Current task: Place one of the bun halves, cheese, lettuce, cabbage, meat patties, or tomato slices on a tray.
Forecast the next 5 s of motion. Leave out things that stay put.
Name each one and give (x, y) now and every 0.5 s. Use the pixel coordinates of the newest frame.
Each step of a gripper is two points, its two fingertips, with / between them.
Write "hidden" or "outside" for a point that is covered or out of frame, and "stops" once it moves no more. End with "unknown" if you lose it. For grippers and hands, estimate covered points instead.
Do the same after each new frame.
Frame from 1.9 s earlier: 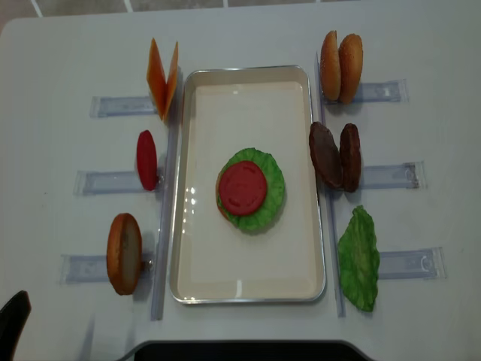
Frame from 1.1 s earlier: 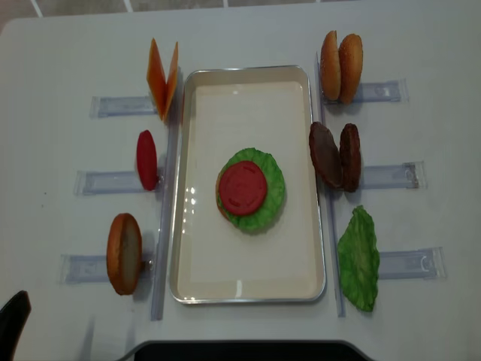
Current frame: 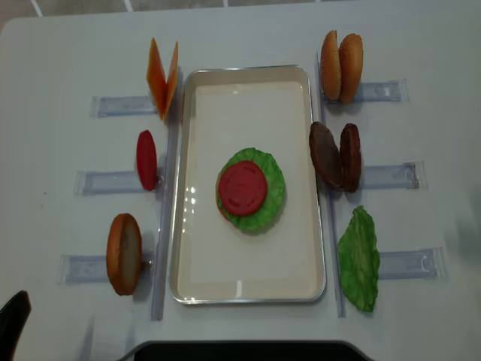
brown meat patty: (325, 155) (325, 155) (325, 155) (325, 155) (325, 155) (327, 155) (329, 156) (333, 145) (300, 148) (227, 135) (235, 151)
right gripper: outside (459, 137)/(478, 134) (360, 113)/(399, 105) (306, 129)/(350, 119) (299, 150)/(338, 140) (306, 150)/(332, 143) (313, 145)/(326, 142) (321, 128)/(332, 125) (292, 131)/(303, 129) (221, 115)/(227, 119) (232, 129)/(238, 134)

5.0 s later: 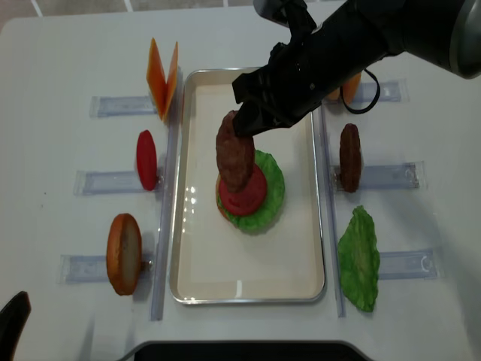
brown meat patty: (235, 151) (233, 154) (232, 167) (235, 172) (244, 176) (248, 180) stops
right gripper: (232, 129)/(238, 134) (230, 134)/(236, 139) (229, 145)/(235, 151) (231, 150)/(237, 156) (237, 160)/(241, 167) (245, 164)/(246, 171) (256, 142)/(253, 148) (296, 106)/(299, 110) (382, 81)/(412, 81) outside outside

